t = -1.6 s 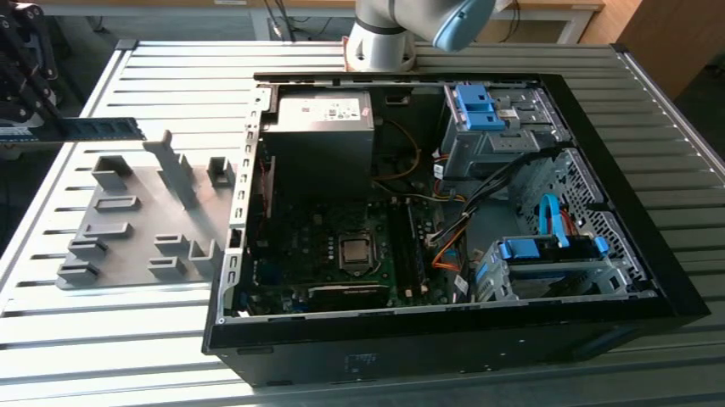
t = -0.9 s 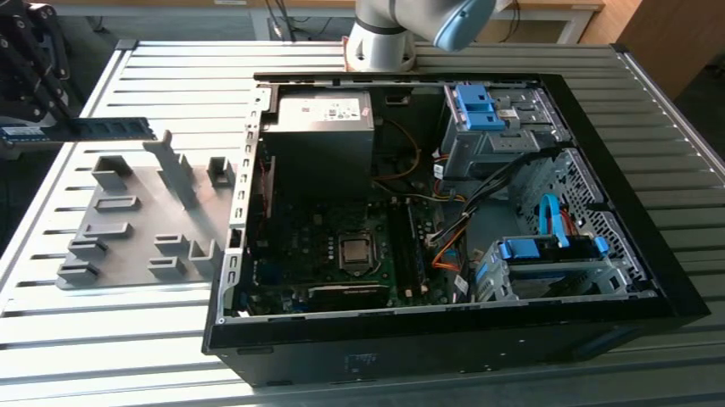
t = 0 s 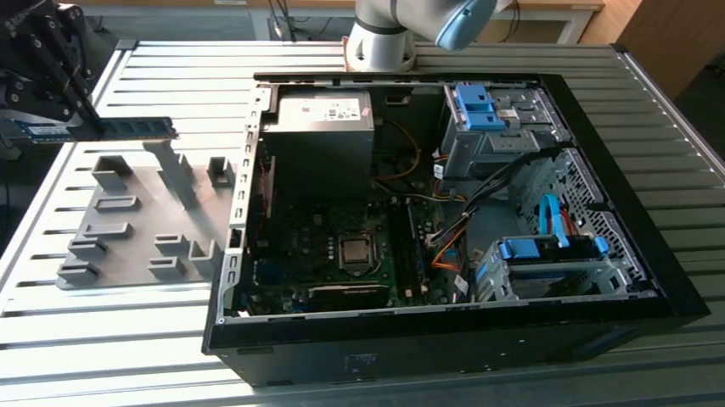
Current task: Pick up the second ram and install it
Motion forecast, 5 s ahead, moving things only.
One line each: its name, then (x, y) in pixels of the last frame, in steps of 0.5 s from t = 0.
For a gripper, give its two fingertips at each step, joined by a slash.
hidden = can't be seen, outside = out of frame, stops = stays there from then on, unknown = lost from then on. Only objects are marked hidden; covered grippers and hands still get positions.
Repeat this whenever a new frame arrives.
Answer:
blue RAM stick: (97, 130) (110, 129) (124, 129) (139, 129) (153, 129) (165, 129) (176, 128) (187, 128) (198, 128) (207, 128) (217, 128)
gripper: (93, 136)/(91, 140) (108, 136)/(107, 139) (120, 136)/(119, 139) (135, 136)/(133, 139) (149, 136)/(148, 139) (162, 135)/(161, 139) (172, 135)/(171, 138) (183, 135)/(182, 138) (193, 135)/(192, 138) (203, 135)/(202, 138) (212, 135)/(211, 138)

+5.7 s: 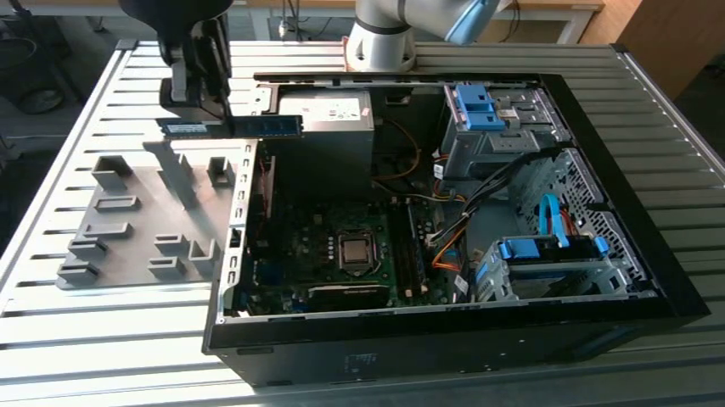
blue RAM stick: (231, 128) (245, 127) (258, 127) (272, 127) (286, 127) (298, 127) (309, 127) (320, 127) (326, 127) (329, 127) (332, 127)
gripper: (225, 135)/(224, 138) (236, 135)/(235, 138) (247, 135)/(246, 138) (257, 135)/(257, 138) (273, 135)/(273, 138) (289, 135)/(289, 138) (299, 135)/(299, 138) (310, 135)/(309, 138) (320, 135)/(320, 138) (326, 135)/(326, 138) (326, 135)/(326, 138)

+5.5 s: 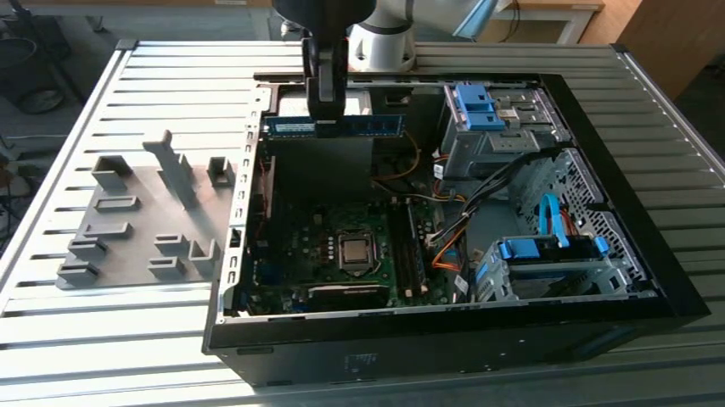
blue RAM stick: (335, 127) (344, 127) (355, 127) (370, 127) (381, 127) (391, 127) (401, 127) stops
gripper: (326, 135)/(326, 138) (332, 135)/(332, 138) (343, 135)/(343, 138) (357, 135)/(357, 138) (372, 135)/(372, 138) (388, 134)/(388, 137) stops

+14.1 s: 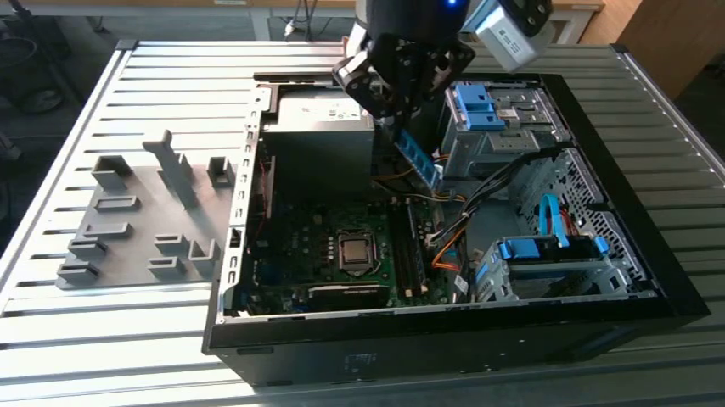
blue RAM stick: (400, 140) (400, 140) (399, 141) (398, 141) (399, 142) (404, 144) (410, 146) (414, 150) (417, 155) stops
gripper: (395, 139)/(392, 140) (396, 139)/(392, 140) (396, 139)/(392, 140) (396, 139)/(393, 140) (397, 140)/(393, 140) (401, 141)/(397, 142) (407, 143)/(403, 144) (412, 147)/(408, 147) (415, 150)/(411, 151) (415, 154)/(412, 154) (417, 156)/(414, 156)

